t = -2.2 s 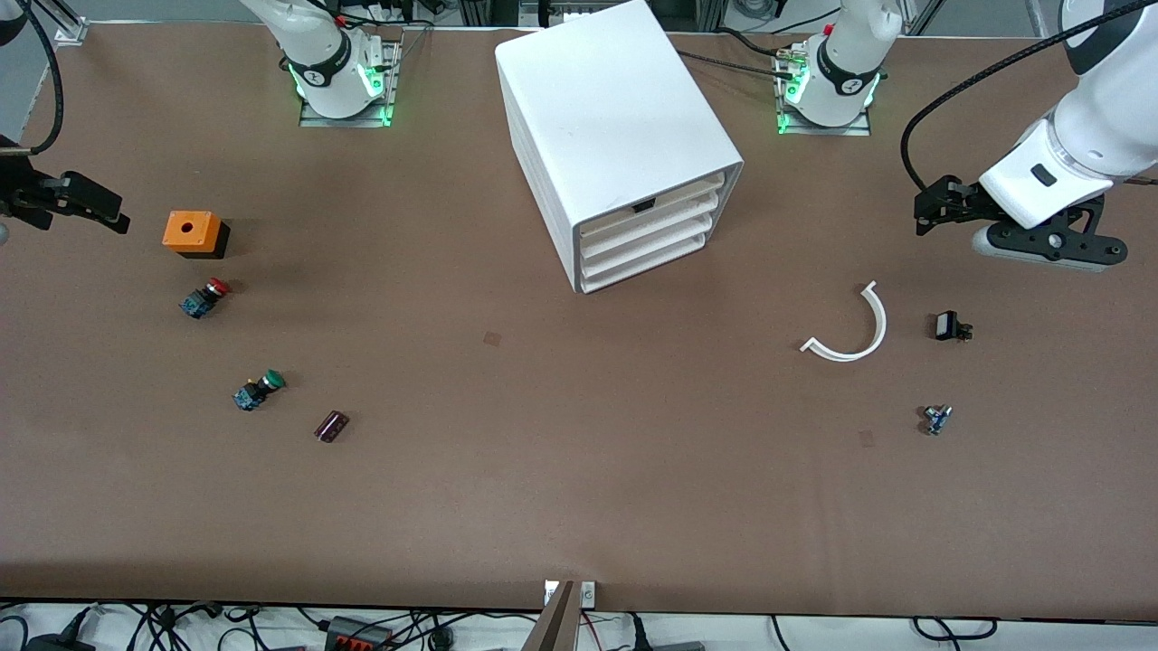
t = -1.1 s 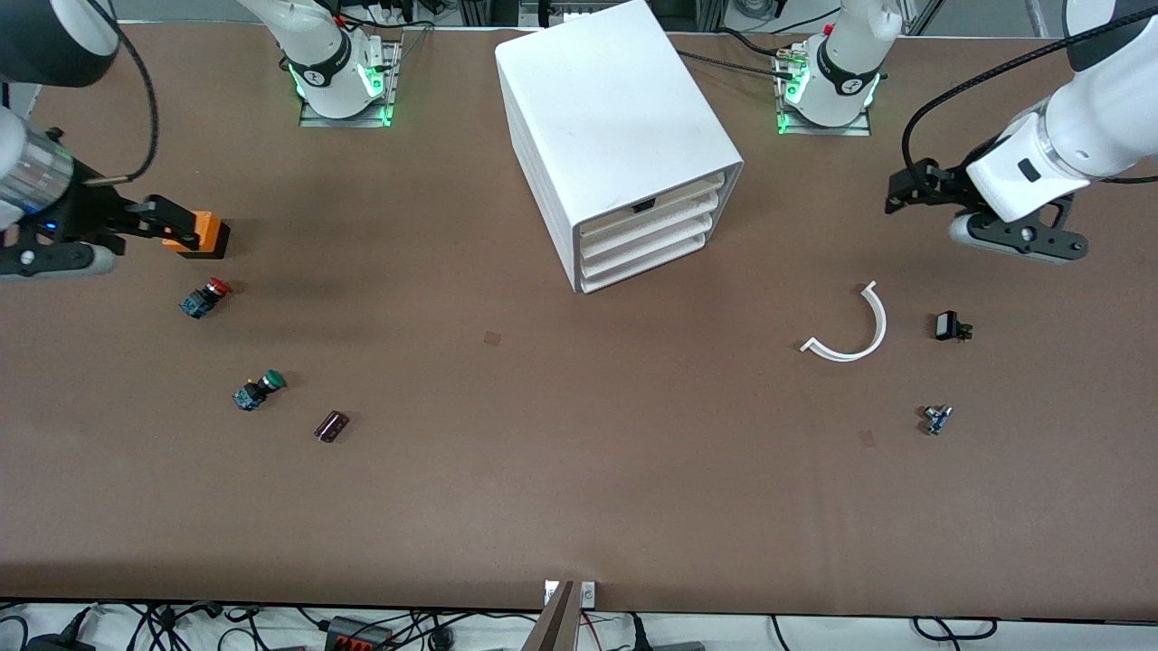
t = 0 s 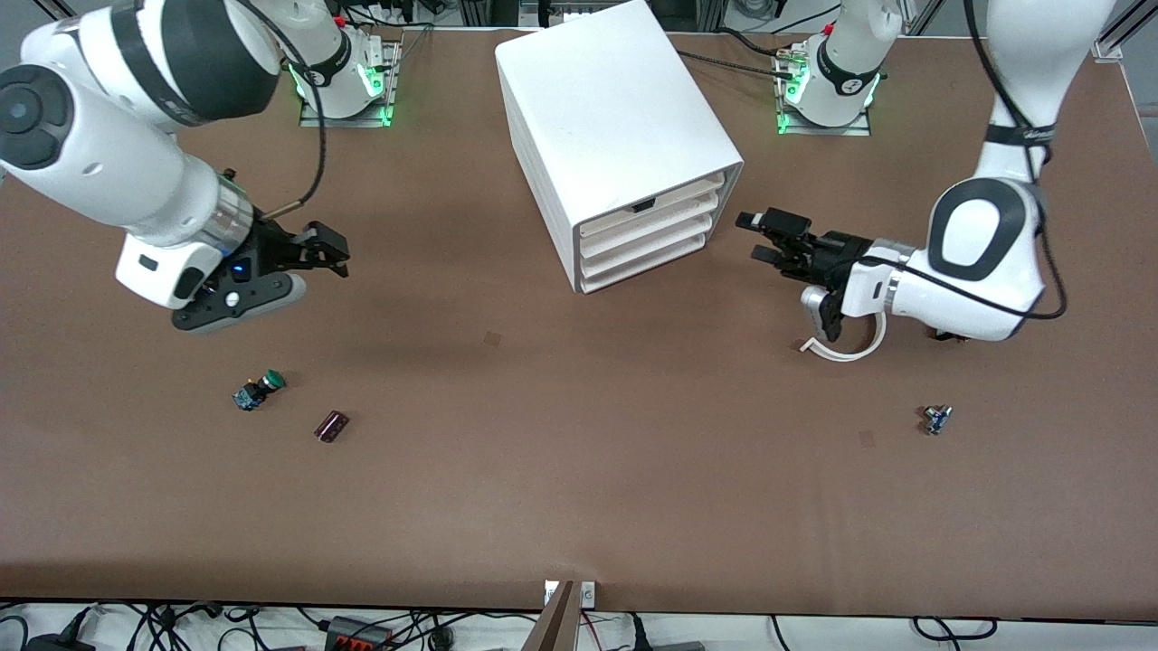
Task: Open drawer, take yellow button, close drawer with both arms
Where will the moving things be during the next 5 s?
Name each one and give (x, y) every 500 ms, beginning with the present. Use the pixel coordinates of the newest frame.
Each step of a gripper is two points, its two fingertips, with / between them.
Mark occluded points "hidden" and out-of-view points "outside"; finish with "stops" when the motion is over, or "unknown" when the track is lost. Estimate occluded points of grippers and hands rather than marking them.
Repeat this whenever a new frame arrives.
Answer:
white top drawer: (626, 137) (626, 137) (626, 137) (628, 143) (635, 160) (644, 180) (654, 199) stops
yellow push button: (640, 197) (640, 197) (640, 197) (642, 201) (648, 213) (656, 230) (665, 247) stops
robot's left gripper: (739, 219)/(754, 249) (698, 202)/(699, 232) (673, 198)/(672, 217) (671, 201)/(671, 206) (693, 238)/(693, 243) (707, 267)/(706, 278) (756, 262)/(761, 290) (813, 259)/(851, 283) (854, 255)/(916, 280) (897, 279)/(965, 301) (884, 285)/(953, 299)
robot's right gripper: (275, 294)/(339, 273) (307, 316)/(369, 292) (312, 316)/(374, 292) (311, 317)/(373, 293) (329, 318)/(391, 292) (421, 313)/(482, 284) (521, 302)/(573, 277) (604, 271)/(646, 253) (633, 269)/(673, 253) (650, 264)/(689, 250) (655, 262)/(693, 249)

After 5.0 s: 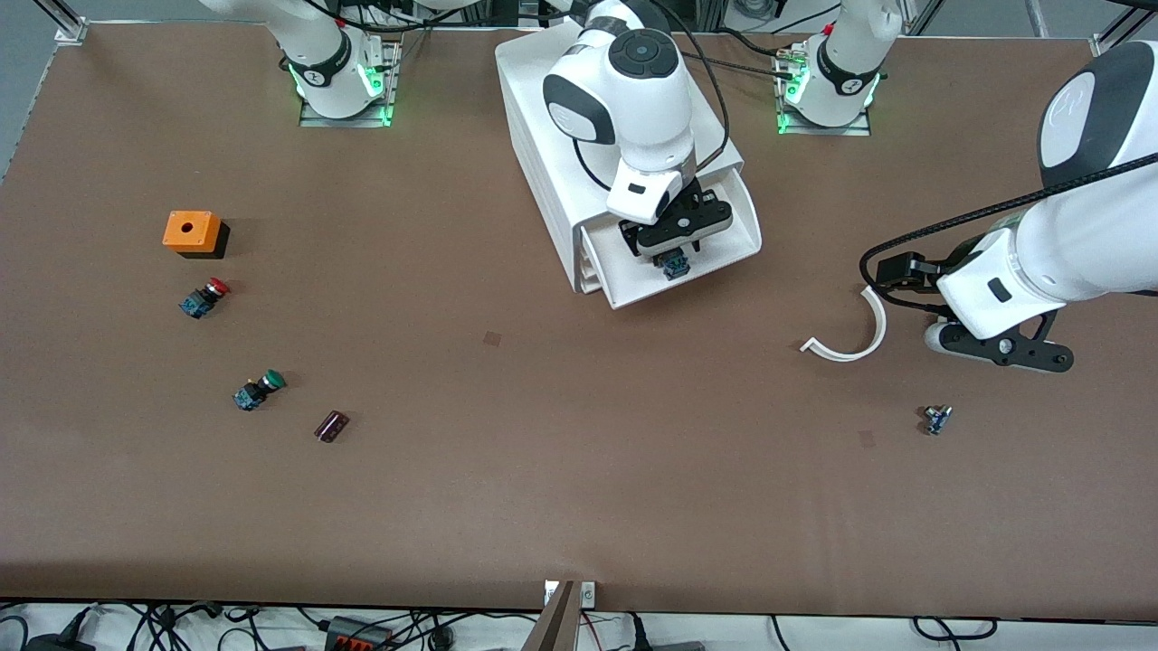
white top drawer: (657, 206) (657, 206) (657, 206) (657, 206) (657, 206) (657, 206) (657, 206) (650, 191) (632, 151) (626, 137) (626, 137)
yellow push button: (668, 253) (668, 254) (665, 260) (633, 279) (566, 306) hidden (358, 354) (361, 354) (374, 357) (388, 357) (394, 356)
robot's left gripper: (884, 285)/(953, 299) (883, 286)/(953, 299) (883, 285)/(952, 299) (880, 286)/(950, 294) (813, 303)/(876, 299) (731, 319)/(784, 304) (697, 307)/(746, 290) (672, 282)/(721, 267) (651, 250)/(701, 235) (640, 229)/(690, 215) (640, 228)/(690, 214)
robot's right gripper: (655, 263)/(693, 249) (656, 272)/(688, 261) (655, 279)/(679, 271) (631, 289)/(658, 283) (513, 337)/(542, 335) (399, 372)/(426, 368) (345, 367)/(369, 365) (355, 369)/(378, 367) (365, 372)/(387, 370) (377, 370)/(400, 368) (341, 376)/(392, 371)

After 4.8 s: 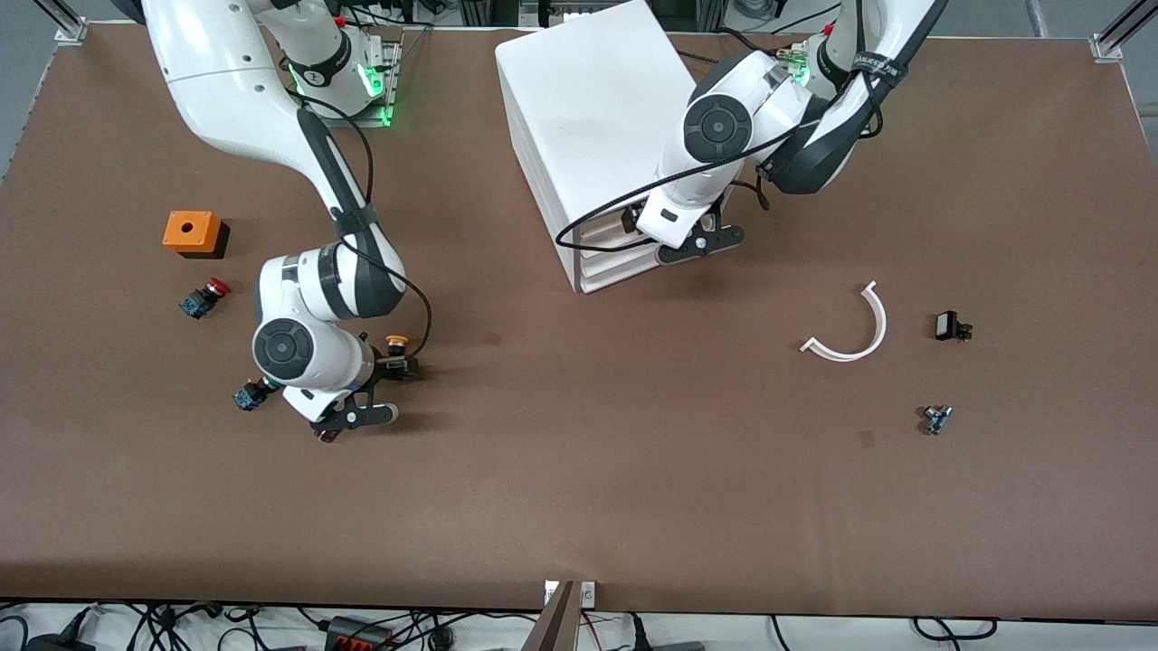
robot's left gripper: (640, 228)/(690, 214) (649, 236)/(700, 222) (756, 279)/(815, 273) (860, 286)/(930, 298) (934, 272)/(1010, 287) (941, 255)/(1016, 269) (934, 234)/(1005, 248) stops
robot's right gripper: (363, 376)/(404, 372) (303, 363)/(359, 359) (205, 331)/(269, 333) (136, 321)/(204, 329) (75, 306)/(143, 317) (20, 284)/(90, 294) (19, 277)/(93, 284) (38, 251)/(111, 258) (54, 233)/(125, 239) (54, 227)/(125, 233) (50, 221)/(122, 227)

